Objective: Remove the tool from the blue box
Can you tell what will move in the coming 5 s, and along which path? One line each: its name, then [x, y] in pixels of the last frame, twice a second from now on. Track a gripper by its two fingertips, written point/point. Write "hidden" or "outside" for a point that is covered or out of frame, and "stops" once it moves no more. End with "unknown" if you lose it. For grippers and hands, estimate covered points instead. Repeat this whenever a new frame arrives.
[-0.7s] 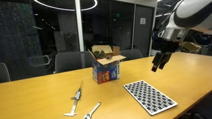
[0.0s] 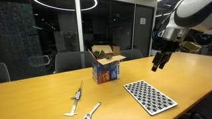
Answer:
gripper: [160, 69]/[154, 71] [155, 62]/[148, 63] [140, 53]/[130, 54] [131, 53]/[121, 55] [120, 49]/[110, 50] [110, 51]/[101, 51] [109, 56]/[100, 57] [111, 55]/[102, 56] [113, 55]/[104, 57] [113, 59]/[106, 60] [111, 60]/[110, 61]

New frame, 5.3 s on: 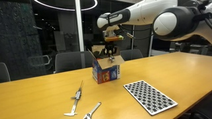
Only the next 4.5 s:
metal tool with yellow and black handle: [111, 58] [113, 51] [118, 49] [124, 56] [128, 69] [132, 82] [139, 93] [141, 94] stops
gripper: [112, 58]/[110, 58] [113, 50]/[111, 50] [118, 45]/[116, 45] [125, 54]/[123, 55] [130, 67]/[128, 67] [132, 81]/[130, 81] [141, 95]/[139, 95] [149, 92]/[140, 92] [151, 70]/[139, 71] [159, 52]/[146, 55]

